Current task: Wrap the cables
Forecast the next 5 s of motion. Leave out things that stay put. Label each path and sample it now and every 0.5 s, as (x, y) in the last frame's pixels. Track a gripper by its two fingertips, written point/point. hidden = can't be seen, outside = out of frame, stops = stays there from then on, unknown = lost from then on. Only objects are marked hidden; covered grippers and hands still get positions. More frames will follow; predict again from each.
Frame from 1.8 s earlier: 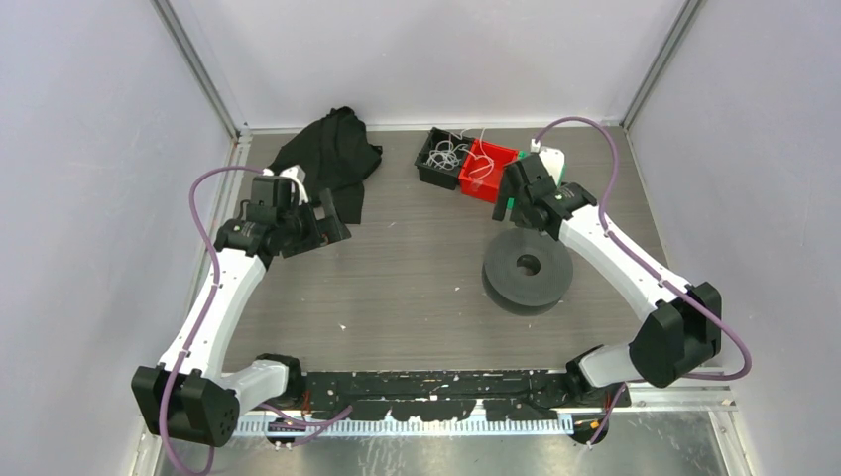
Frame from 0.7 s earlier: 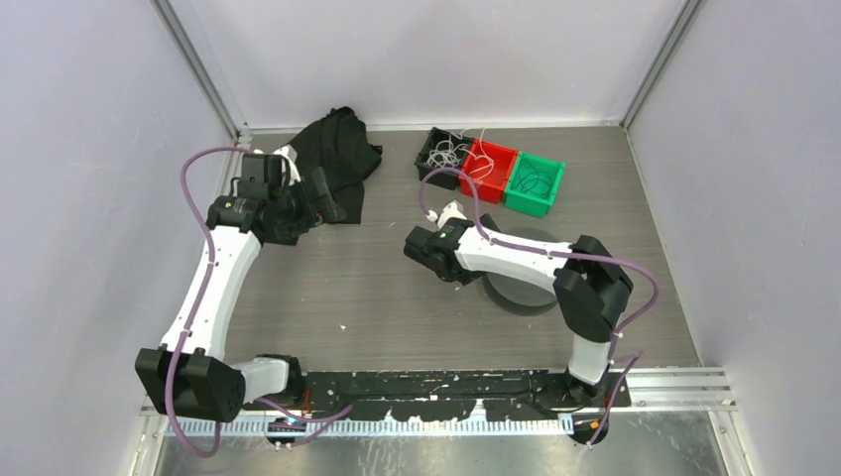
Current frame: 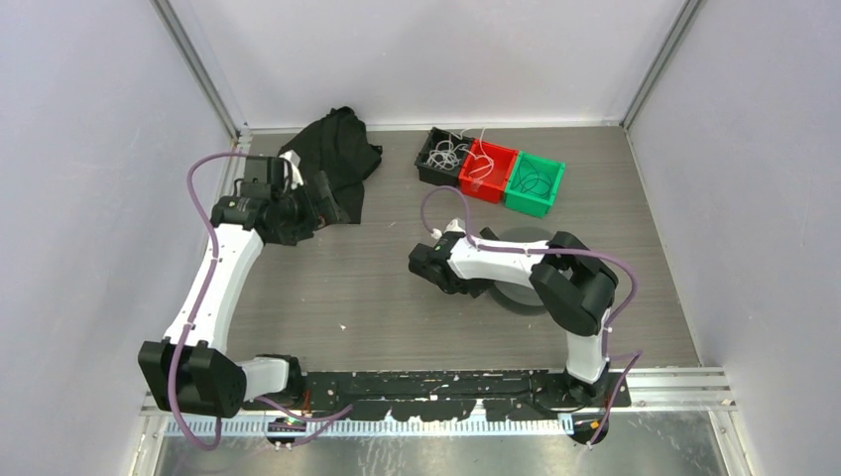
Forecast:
dark grey spool: (523, 271) (501, 260) (476, 249) (414, 234) (395, 226) (390, 226) (390, 228) (392, 232) (392, 230) (384, 220) (373, 207)
robot's left gripper: (313, 234)/(347, 218) (315, 242)/(349, 226) (313, 242)/(347, 226) (310, 239)/(344, 224) (313, 244)/(347, 229) (325, 256)/(357, 238) (332, 251)/(361, 232) (336, 248)/(366, 228) (331, 235)/(360, 209) (322, 237)/(353, 211) (319, 243)/(351, 218)
robot's right gripper: (496, 280)/(521, 259) (506, 273)/(513, 266) (479, 225)/(480, 224) (427, 215)/(427, 215) (411, 213)/(412, 213) (403, 211)/(411, 209) (393, 214)/(414, 209) (401, 213)/(417, 209) (408, 211)/(408, 211) (396, 195)/(397, 195) (375, 183)/(396, 174)

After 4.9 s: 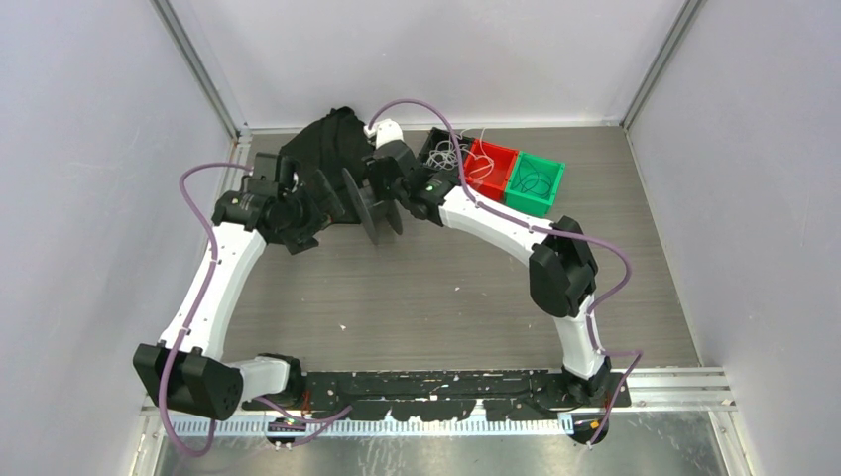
dark grey spool: (373, 208) (372, 205) (374, 206) (380, 213) (384, 219) (389, 220) (393, 219) (393, 223) (392, 229) (395, 232) (402, 236)
thin white cable: (478, 158) (478, 158) (478, 158) (478, 158) (478, 158) (478, 158) (478, 158) (479, 153) (480, 125) (500, 81) (531, 73)
robot's left gripper: (318, 242)/(350, 217) (326, 236)/(359, 214) (329, 228)/(364, 212) (343, 222)/(376, 204) (352, 207)/(360, 201) (357, 211)/(357, 210) (362, 204)/(363, 204) (362, 218)/(375, 204) (362, 208)/(378, 192) (360, 189)/(379, 173) (347, 170)/(369, 159)
robot's right gripper: (376, 183)/(395, 175) (399, 161)/(434, 153) (483, 146)/(512, 148) (483, 152)/(505, 158) (485, 154)/(505, 164) (488, 151)/(503, 164) (482, 168)/(494, 179) (488, 166)/(488, 166) (503, 106)/(503, 106) (542, 16)/(542, 16) (597, 13)/(597, 13)

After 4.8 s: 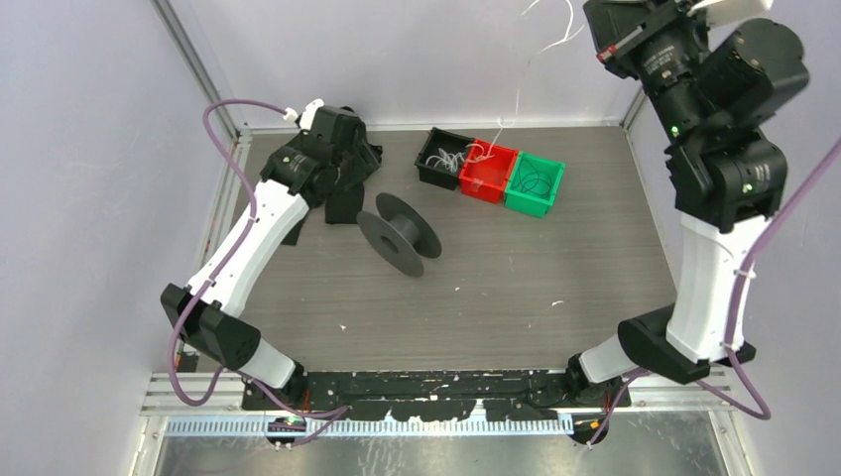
dark grey spool: (398, 234) (408, 240) (418, 247) (429, 256) (442, 266) (458, 277) (451, 274) (402, 246) (353, 237) (332, 244) (325, 250)
thin white cable: (451, 158) (451, 157) (456, 167) (468, 205) (472, 217) (472, 222) stops
thin white cable: (531, 68) (534, 76) (530, 94) (496, 151) (487, 174) (483, 179) (480, 181) (477, 184) (476, 185) (475, 188) (475, 193)
robot's left gripper: (352, 177)/(372, 163) (351, 166)/(374, 157) (362, 172)/(385, 164) (377, 199)/(409, 194) (406, 183)/(433, 185) (389, 210)/(416, 215) (387, 216)/(414, 220) (359, 205)/(387, 204) (293, 179)/(322, 168) (327, 195)/(354, 184) (350, 202)/(376, 193)
robot's right gripper: (590, 4)/(590, 4) (590, 26)/(590, 26) outside (527, 79)/(527, 79) (529, 106)/(529, 106) (480, 211)/(515, 213) (470, 257)/(484, 254) (455, 227)/(456, 227) (372, 231)/(372, 231) (405, 196)/(433, 200) (476, 221)/(494, 218)

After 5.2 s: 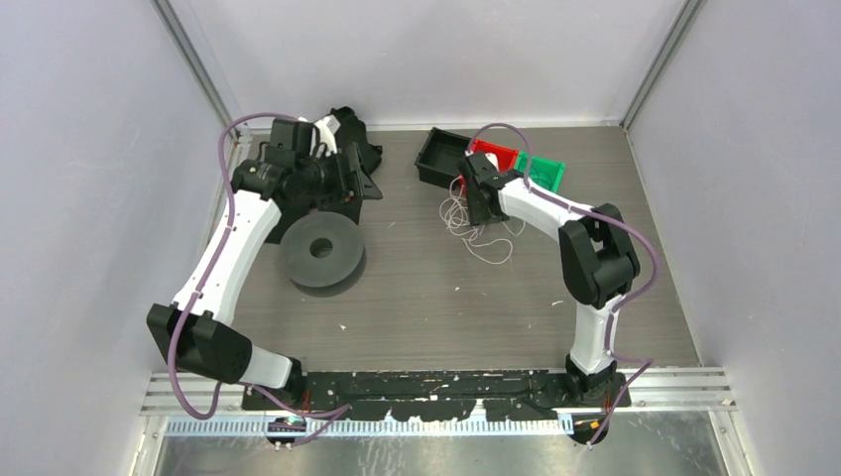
thin white cable: (472, 225) (472, 224) (469, 215) (462, 200) (460, 198) (462, 197) (462, 196) (460, 195) (459, 194) (445, 158) (416, 99)
thin white cable: (474, 195) (475, 197) (474, 189) (473, 165) (479, 151) (482, 153) (488, 159) (488, 160) (486, 168) (472, 186) (449, 195)
robot's left gripper: (354, 203)/(380, 194) (354, 206)/(380, 197) (359, 208)/(384, 200) (418, 181)/(443, 177) (446, 181)/(467, 183) (470, 168)/(472, 167) (457, 158)/(461, 158) (429, 158)/(449, 168) (445, 140)/(457, 142) (425, 88)/(425, 88) outside
robot's right gripper: (481, 223)/(497, 220) (476, 211)/(484, 209) (485, 186)/(485, 186) (483, 136)/(483, 136) (479, 125)/(479, 125) (476, 127)/(476, 127) (487, 139)/(487, 139) (483, 136)/(483, 136) (479, 138)/(479, 138) (516, 147)/(554, 159) (473, 185)/(506, 198)

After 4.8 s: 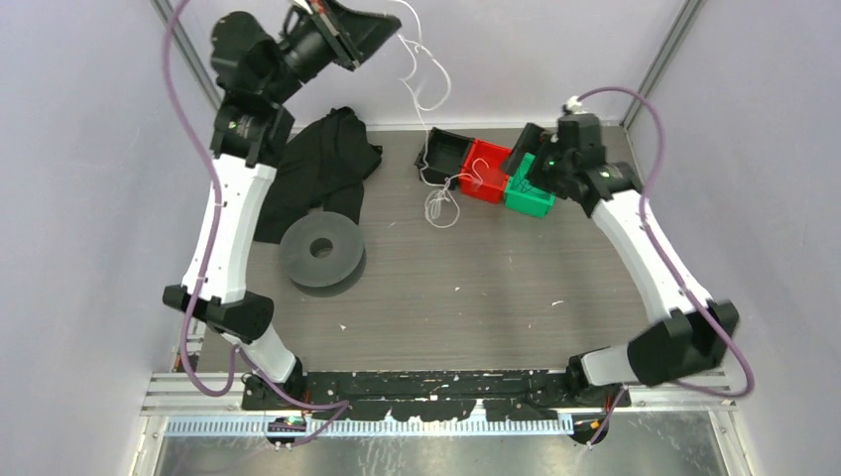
thin white cable: (427, 105) (399, 89) (351, 90) (269, 101) (155, 200) (248, 124) (291, 141) (292, 142) (339, 141) (396, 181) (426, 232)
thin white cable: (452, 195) (444, 196) (446, 167) (452, 111) (489, 154) (488, 151) (479, 164) (483, 165) (485, 166) (485, 166) hidden
robot's left gripper: (396, 18)/(397, 18) outside outside (206, 1)/(207, 1) (77, 36)/(77, 36) outside (223, 2)/(224, 2) (215, 15)/(216, 15) (312, 25)/(313, 25) (408, 125)/(409, 125) (424, 156)/(424, 156)
robot's right gripper: (502, 167)/(537, 183) (450, 172)/(479, 188) (433, 187)/(439, 192) (471, 97)/(471, 97) (489, 118)/(490, 118) (482, 100)/(482, 100) (467, 142)/(467, 142) (469, 136)/(489, 149) (486, 129)/(521, 145) (492, 155)/(522, 160) (425, 176)/(444, 180)

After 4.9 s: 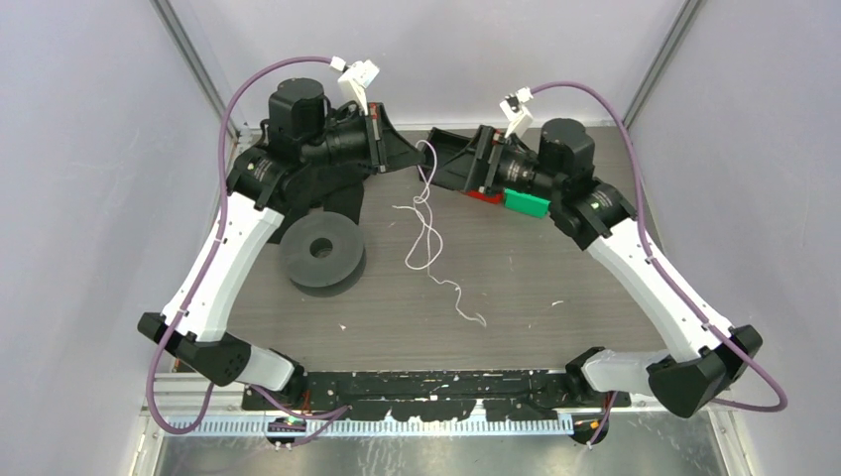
thin white cable: (428, 237) (410, 196) (479, 218) (479, 212) (466, 198) (457, 207) (455, 210) (456, 212) (450, 221) (434, 229) (438, 234)
robot's left gripper: (424, 156)/(424, 156) (426, 157)/(426, 158) (378, 174)/(399, 172) (398, 213)/(417, 211) (415, 213)/(429, 210) (413, 221)/(433, 221) (419, 237)/(438, 224) (432, 244)/(436, 239) (413, 220)/(413, 219) (403, 182)/(404, 182) (409, 184)/(409, 184)
robot's right gripper: (430, 174)/(449, 177) (416, 183)/(420, 183) (488, 189)/(488, 189) (499, 193)/(499, 193) (476, 186)/(476, 186) (466, 187)/(466, 187) (465, 188)/(465, 188) (465, 188)/(465, 188) (500, 229)/(503, 229) (483, 215)/(512, 217) (420, 190)/(444, 194)

